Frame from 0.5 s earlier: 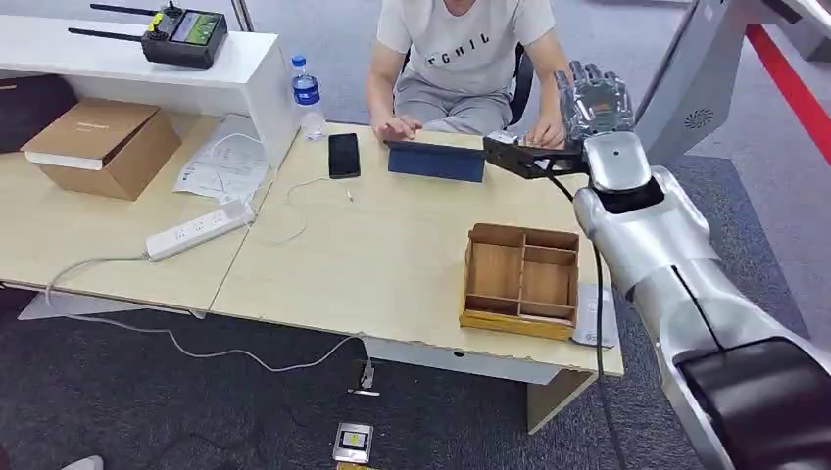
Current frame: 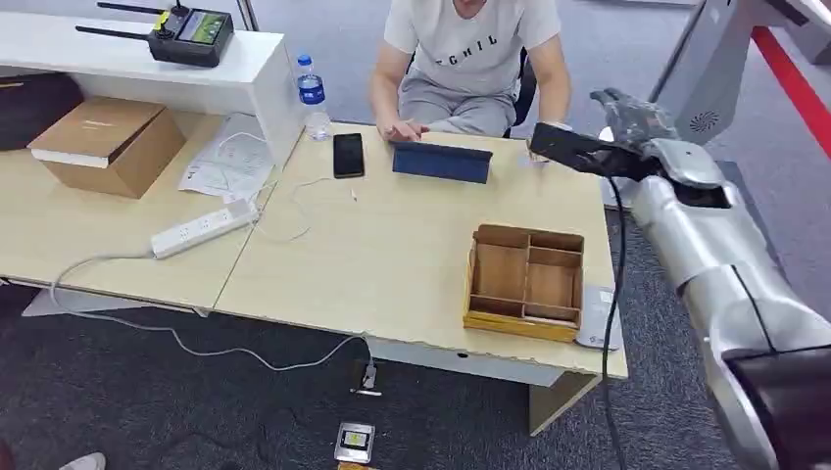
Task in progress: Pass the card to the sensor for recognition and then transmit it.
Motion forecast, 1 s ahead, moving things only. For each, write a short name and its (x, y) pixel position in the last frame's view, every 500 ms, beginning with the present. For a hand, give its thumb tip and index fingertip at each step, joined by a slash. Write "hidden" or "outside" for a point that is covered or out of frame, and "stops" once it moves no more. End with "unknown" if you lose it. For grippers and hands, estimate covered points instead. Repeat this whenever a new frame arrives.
human hand on the left: (428, 130)/(417, 139) (417, 116)/(406, 126) (403, 113)/(391, 123)

